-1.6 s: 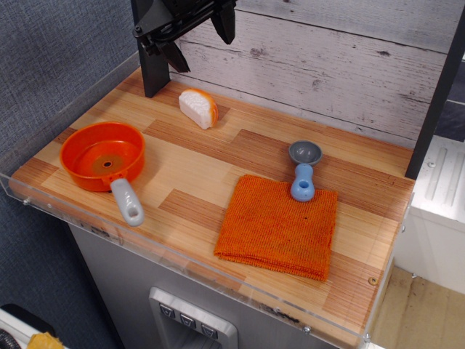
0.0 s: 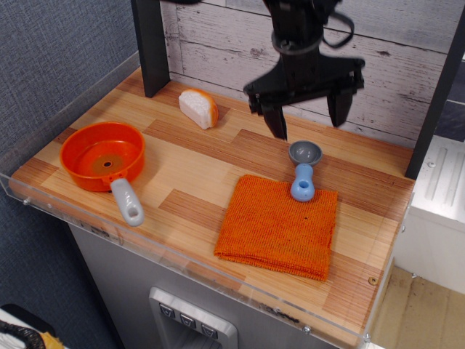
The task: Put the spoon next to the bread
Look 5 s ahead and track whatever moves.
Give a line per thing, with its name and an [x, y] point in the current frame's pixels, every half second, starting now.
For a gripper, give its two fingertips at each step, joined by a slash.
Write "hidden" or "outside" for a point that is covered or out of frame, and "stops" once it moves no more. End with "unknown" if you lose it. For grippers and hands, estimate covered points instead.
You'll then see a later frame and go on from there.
grey spoon with blue handle: [304, 170] [304, 170] [299, 170] [287, 172] [294, 139] [303, 98] [287, 65] [242, 57] [230, 89] [232, 121] [235, 128]
black robot gripper: [283, 139]/[338, 126] [281, 176]/[332, 168] [275, 194]/[317, 190] [277, 195]/[307, 191] [284, 164]/[316, 158] [293, 124]/[327, 115] [279, 92]/[312, 82] [236, 84]/[265, 72] [225, 113]/[251, 105] [225, 144]/[252, 136] [226, 153]/[256, 142]

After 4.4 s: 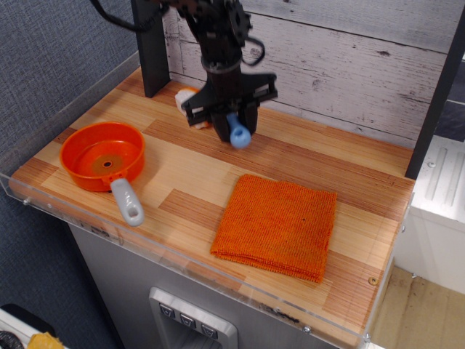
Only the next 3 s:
grey spoon with blue handle: [232, 119] [234, 127] [239, 129] stops
black robot gripper: [225, 142]/[251, 135] [226, 151]/[255, 141] [221, 156]/[264, 142] [226, 124]/[274, 108] [244, 85]/[297, 66] stops

